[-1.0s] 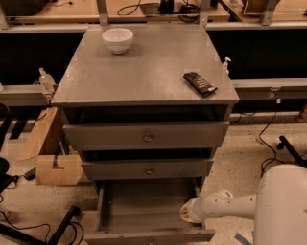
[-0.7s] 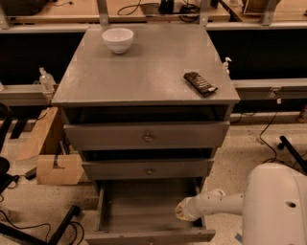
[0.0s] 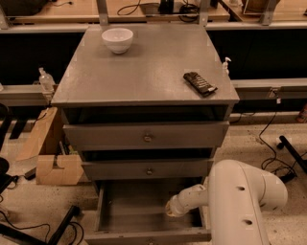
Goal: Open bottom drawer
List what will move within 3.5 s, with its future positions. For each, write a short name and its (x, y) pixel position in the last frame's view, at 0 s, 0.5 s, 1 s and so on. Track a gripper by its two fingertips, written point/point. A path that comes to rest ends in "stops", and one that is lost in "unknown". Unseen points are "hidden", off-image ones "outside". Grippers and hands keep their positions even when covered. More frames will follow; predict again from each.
robot gripper: (166, 208)/(167, 211) (170, 216)/(171, 219) (173, 223)/(174, 227) (173, 224)/(174, 228) (173, 224)/(174, 228) (173, 224)/(174, 228) (172, 220)/(175, 231) (171, 215)/(176, 234)

